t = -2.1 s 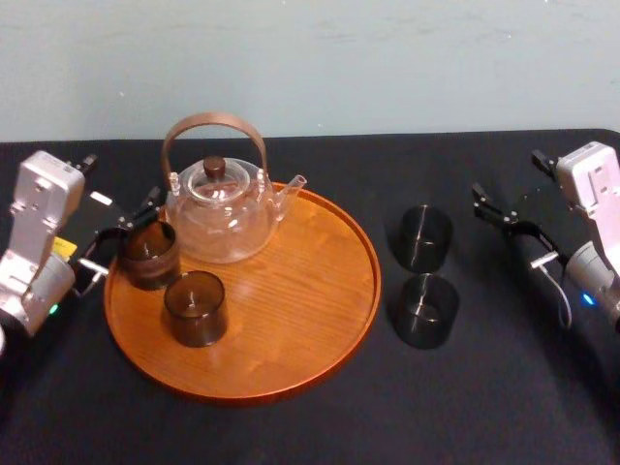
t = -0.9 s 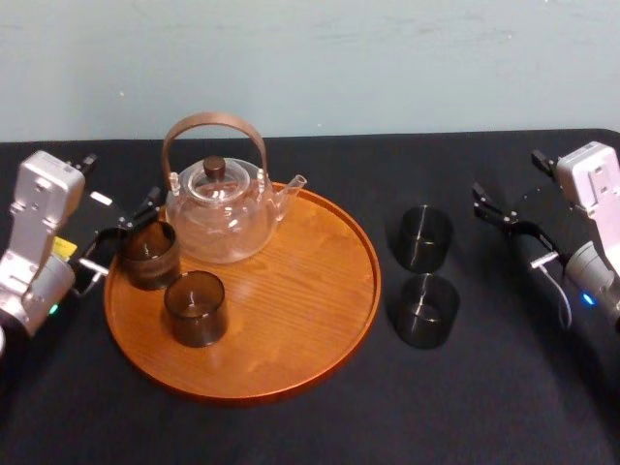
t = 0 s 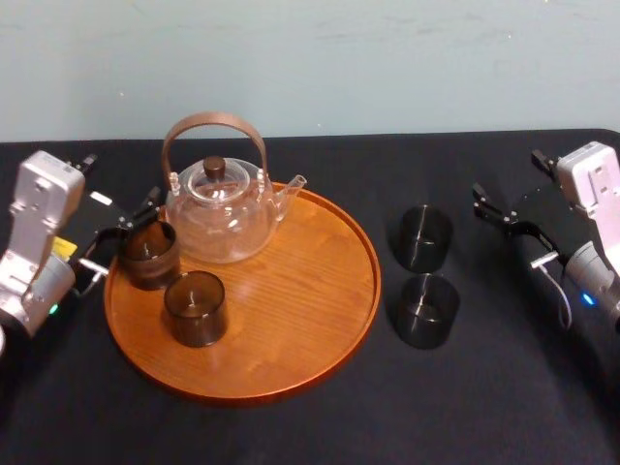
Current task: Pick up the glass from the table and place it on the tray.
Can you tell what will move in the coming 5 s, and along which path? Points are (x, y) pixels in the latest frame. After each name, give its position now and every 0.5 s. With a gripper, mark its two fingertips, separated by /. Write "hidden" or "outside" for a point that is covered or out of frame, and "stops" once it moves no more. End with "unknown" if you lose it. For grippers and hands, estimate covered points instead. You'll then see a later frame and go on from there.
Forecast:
robot's right gripper: (479, 184)/(534, 155) (484, 181)/(539, 155) (488, 209)/(540, 182) (482, 263)/(525, 226) (469, 313)/(502, 266) (457, 334)/(486, 284) (448, 332)/(479, 288) (438, 331)/(467, 287) (417, 321)/(445, 276) (407, 317)/(434, 272) (408, 315)/(433, 274)

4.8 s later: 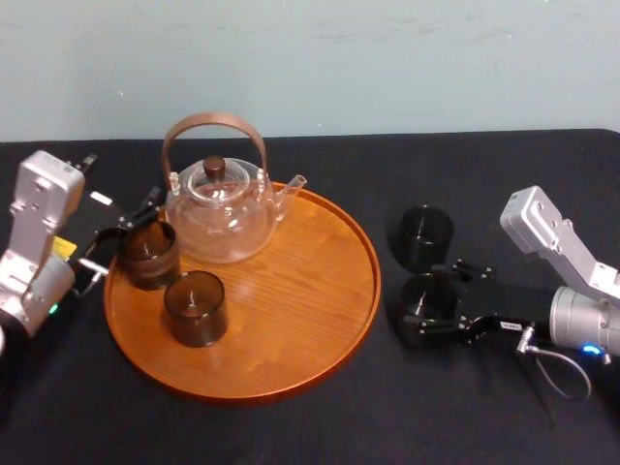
smoky glass cup: (427, 310) (429, 303) (430, 297) (394, 279) (349, 258) (305, 287) (299, 309) (299, 318) stops
robot's right gripper: (407, 317)/(435, 272) (409, 314)/(433, 274) (410, 308)/(435, 266) (393, 270)/(418, 225) (329, 269)/(351, 220) (280, 297)/(299, 246) (280, 320)/(299, 272) (281, 329)/(300, 281) (281, 332)/(302, 279) (281, 331)/(302, 278) (298, 331)/(318, 277)

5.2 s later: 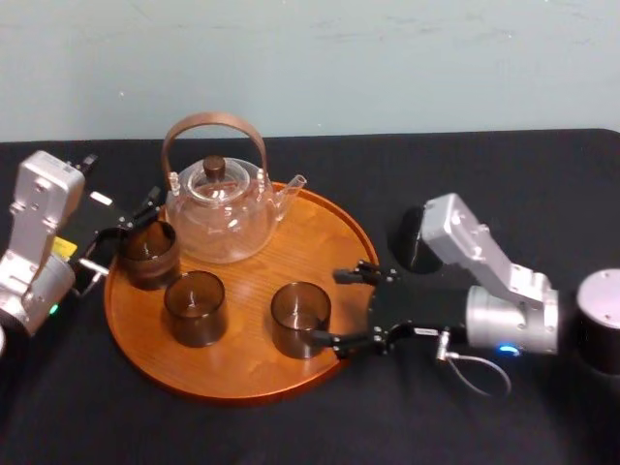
smoky glass cup: (424, 239) (424, 239) (424, 239) (424, 239) (424, 239) (424, 239) (420, 239) (418, 239) (418, 239) (426, 224) (409, 207)
robot's right gripper: (314, 331)/(334, 276) (367, 321)/(389, 268) (421, 281)/(455, 240) (445, 259)/(484, 226) (437, 255)/(476, 225) (412, 257)/(449, 227) (397, 249)/(433, 220) (395, 247)/(430, 218) (396, 246)/(429, 219) (406, 235)/(439, 207) (393, 212)/(424, 179)

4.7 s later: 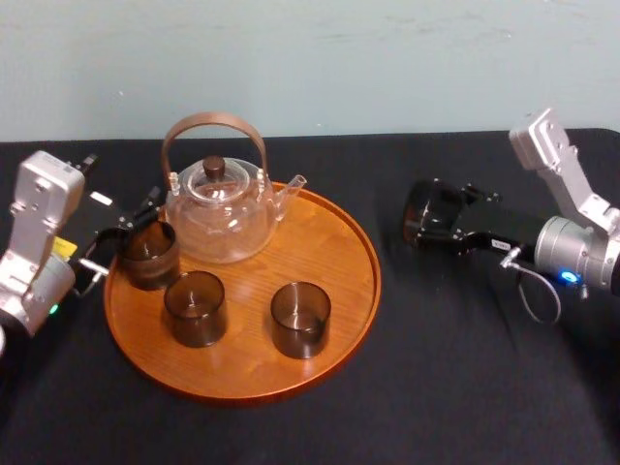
smoky glass cup: (432, 214) (393, 202) (360, 216) (327, 230) (326, 241) (326, 244) stops
robot's right gripper: (410, 222)/(443, 192) (371, 213)/(400, 177) (324, 222)/(351, 184) (309, 240)/(334, 204) (308, 252)/(333, 217) (307, 257)/(332, 222) (307, 259)/(334, 220) (307, 259)/(334, 220) (323, 261)/(350, 220) (369, 271)/(394, 225) (410, 232)/(446, 193)

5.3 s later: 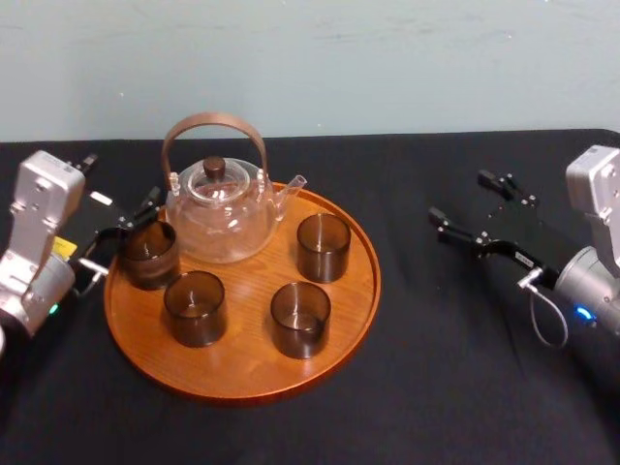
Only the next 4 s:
robot's right gripper: (434, 207)/(480, 175) (445, 211)/(494, 186) stops

